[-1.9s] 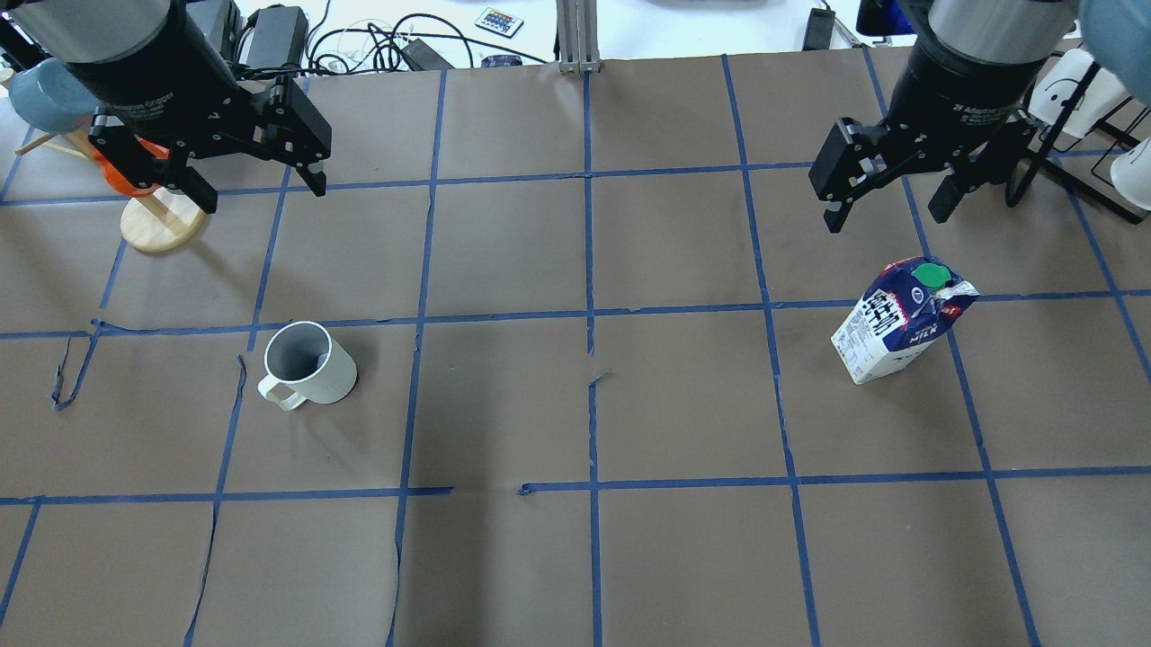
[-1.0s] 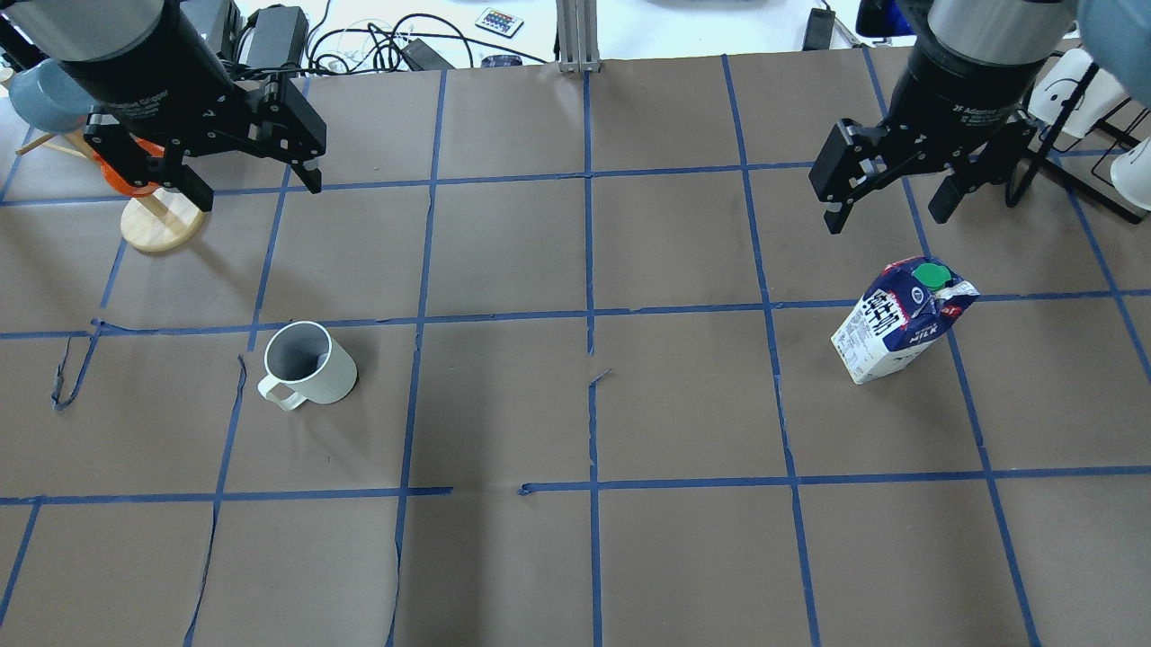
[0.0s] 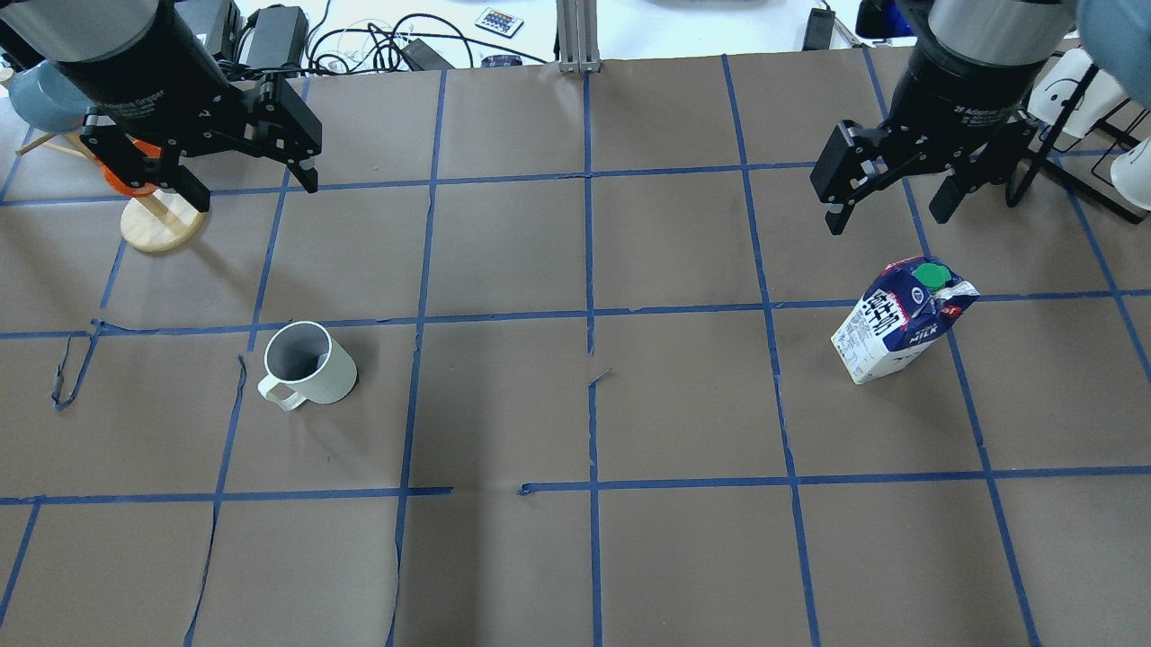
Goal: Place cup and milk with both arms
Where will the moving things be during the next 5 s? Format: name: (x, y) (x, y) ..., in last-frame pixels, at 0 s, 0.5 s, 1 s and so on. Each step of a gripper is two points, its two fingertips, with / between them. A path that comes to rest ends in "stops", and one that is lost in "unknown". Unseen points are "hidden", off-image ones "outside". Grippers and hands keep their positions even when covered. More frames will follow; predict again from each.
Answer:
white mug: (309, 365) (309, 365) (309, 365) (309, 365) (309, 365) (317, 359) (326, 354) (352, 349) (484, 376) (559, 411) (588, 424)
robot's left gripper: (211, 203)/(310, 184) (212, 204)/(311, 185) (211, 208)/(310, 190) (231, 246)/(319, 237) (271, 327)/(342, 319) (302, 347)/(364, 339) (333, 338)/(344, 337) (370, 325)/(372, 325) (505, 346)/(508, 345) (595, 394)/(598, 393) (610, 397)/(620, 393)
robot's right gripper: (836, 227)/(932, 217) (836, 227)/(932, 217) (836, 227)/(932, 217) (863, 222)/(956, 212) (896, 231)/(980, 217) (884, 258)/(958, 233) (884, 285)/(954, 258) (895, 318)/(964, 291) (897, 318)/(965, 292) (896, 317)/(958, 294) (901, 310)/(954, 290)

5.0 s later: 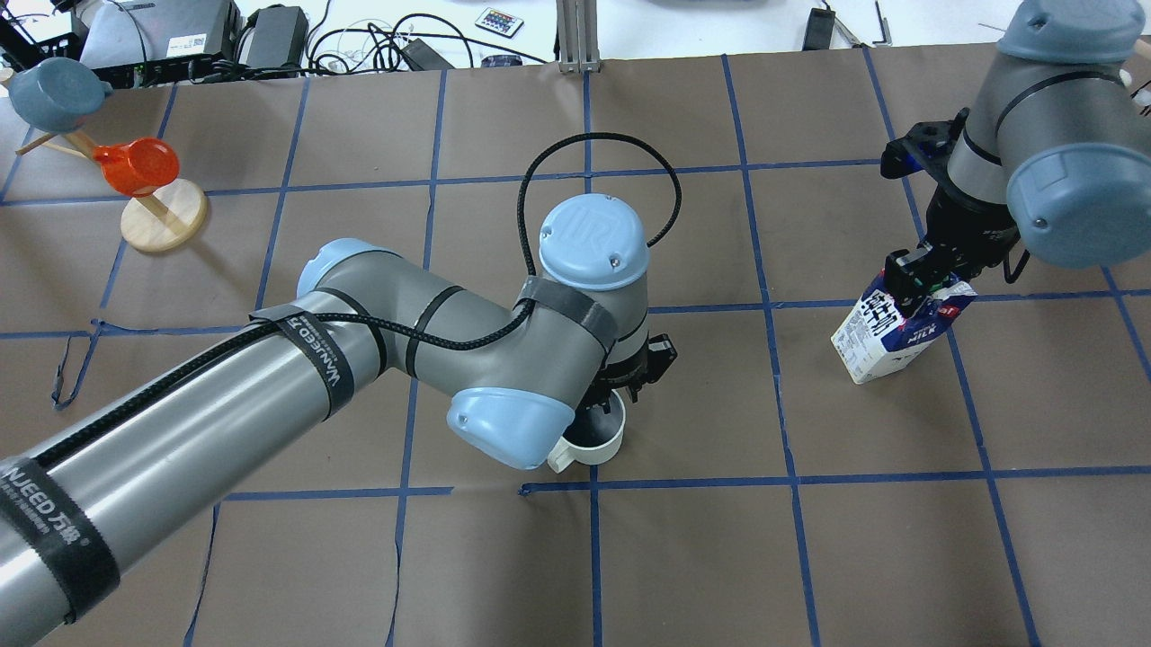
blue and white milk carton: (901, 320) (894, 314) (861, 286) (778, 325) (694, 365) (680, 389) (667, 381) stops
robot's left gripper: (610, 397)/(620, 393) (539, 293)/(609, 264) (367, 214)/(466, 200) (228, 188)/(331, 184) (217, 195)/(321, 190) (220, 192)/(324, 184) (230, 179)/(335, 167) (229, 182)/(330, 172) (245, 181)/(344, 171) (261, 205)/(359, 196) (255, 211)/(358, 203)
robot's right gripper: (901, 310)/(954, 290) (917, 293)/(945, 282) (876, 264)/(906, 259) (763, 281)/(795, 284) (691, 338)/(723, 341) (674, 366)/(706, 368) (663, 361)/(694, 362) (652, 360)/(683, 360) (648, 360)/(689, 360) (651, 340)/(706, 341) (707, 253)/(793, 251)

